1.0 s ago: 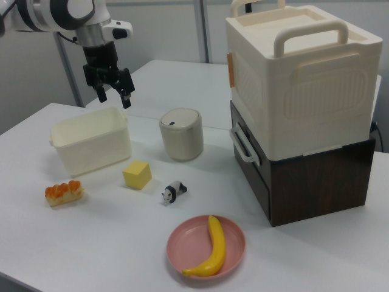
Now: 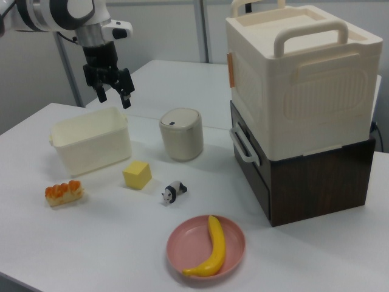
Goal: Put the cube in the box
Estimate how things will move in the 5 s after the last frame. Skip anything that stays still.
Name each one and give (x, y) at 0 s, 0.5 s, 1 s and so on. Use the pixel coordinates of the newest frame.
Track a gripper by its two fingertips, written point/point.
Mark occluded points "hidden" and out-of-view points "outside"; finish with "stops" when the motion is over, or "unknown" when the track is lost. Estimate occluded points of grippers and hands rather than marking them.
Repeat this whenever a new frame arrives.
gripper: (127, 107)/(105, 102) (127, 108)/(105, 102) (127, 108)/(105, 102) (127, 108)/(105, 103) (126, 110)/(104, 105) (126, 113)/(104, 108) (124, 118)/(102, 113) (133, 132)/(111, 129) (141, 152)/(118, 149) (142, 161)/(119, 159) (146, 173)/(124, 170)

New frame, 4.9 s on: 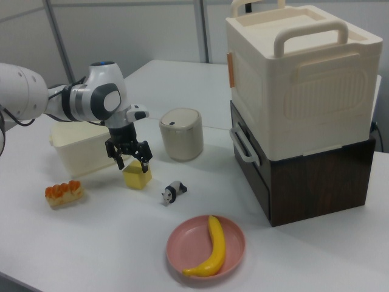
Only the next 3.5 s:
yellow cube: (137, 175) (134, 156) (131, 138) (113, 132) (94, 126) (89, 128) (91, 135) (93, 142)
gripper: (145, 172)/(123, 169) (144, 176)/(130, 174) (139, 142)/(124, 140) (115, 113)/(100, 111) (95, 118)/(82, 115) (98, 126)/(77, 121) (109, 114)/(89, 108) (122, 109)/(102, 102)

